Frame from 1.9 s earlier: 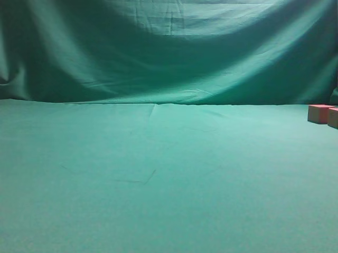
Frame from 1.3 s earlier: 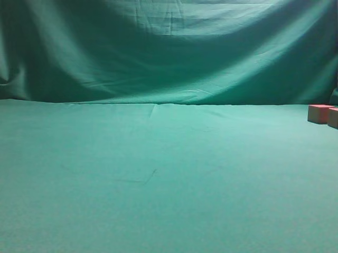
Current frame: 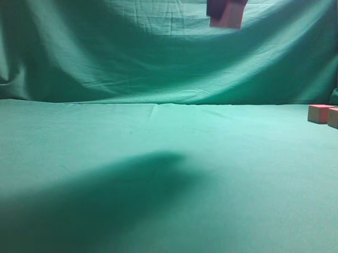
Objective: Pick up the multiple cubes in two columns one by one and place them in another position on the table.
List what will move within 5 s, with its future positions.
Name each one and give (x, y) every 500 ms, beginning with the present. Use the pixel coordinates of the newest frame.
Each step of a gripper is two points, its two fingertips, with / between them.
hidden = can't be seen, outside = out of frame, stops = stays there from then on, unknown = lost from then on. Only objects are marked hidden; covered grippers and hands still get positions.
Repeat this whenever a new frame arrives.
pink-topped cube: (226, 15) (212, 66) (202, 105) (204, 111) (205, 116) (206, 118) stops
black two-finger gripper: (215, 18)/(236, 13) (202, 69)/(221, 64) (193, 109)/(210, 104) (195, 114)/(211, 109) (196, 120)/(213, 114) (196, 121)/(213, 116) (195, 125)/(216, 118) (189, 132)/(225, 119) outside outside outside

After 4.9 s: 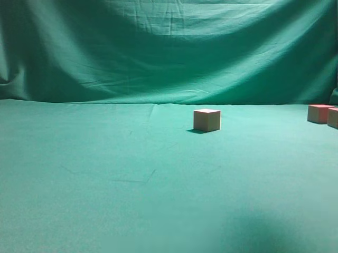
pink-topped cube: hidden hidden hidden hidden hidden hidden hidden hidden (290, 15) (183, 52) (142, 84)
black two-finger gripper: outside outside outside outside outside outside outside outside (276, 14)/(306, 16) (172, 55)/(195, 54) (130, 88)/(154, 89)

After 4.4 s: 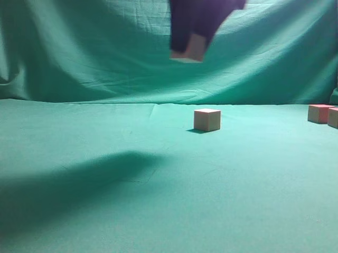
pink-topped cube: (189, 48) (142, 82) (170, 90) (170, 98) (172, 108) (173, 108) (173, 109) (173, 110) (174, 110) (174, 113) (174, 115)
black two-finger gripper: (178, 51)/(201, 50) (129, 86)/(153, 87) (158, 96)/(181, 94) (158, 104)/(181, 103) (161, 112)/(183, 112) (162, 113)/(184, 113) (162, 113)/(184, 114) (162, 114)/(184, 116) (162, 114)/(185, 116) (162, 117)/(185, 118) (162, 119)/(185, 120)

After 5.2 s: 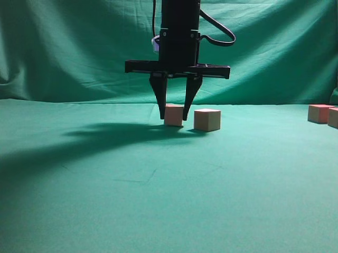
black two-finger gripper: (162, 119)/(185, 120) (162, 119)/(184, 120) (156, 108)/(183, 110) (145, 87)/(180, 91) (138, 73)/(178, 79) outside outside outside outside outside outside

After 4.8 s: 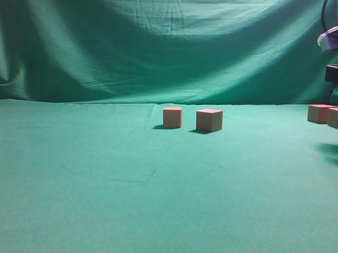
pink-topped cube: hidden (320, 51) (238, 26) (153, 40) (139, 75) (139, 85) (138, 94) (139, 100) (140, 106) (139, 112) (144, 111)
black two-finger gripper: outside (303, 55)/(334, 50) (223, 27)/(252, 25) (140, 41)/(164, 39) (127, 78)/(149, 75) (126, 87)/(149, 86) (126, 97)/(149, 96) (127, 104)/(150, 102) (128, 111)/(151, 107) (127, 115)/(150, 113) (132, 115)/(155, 112)

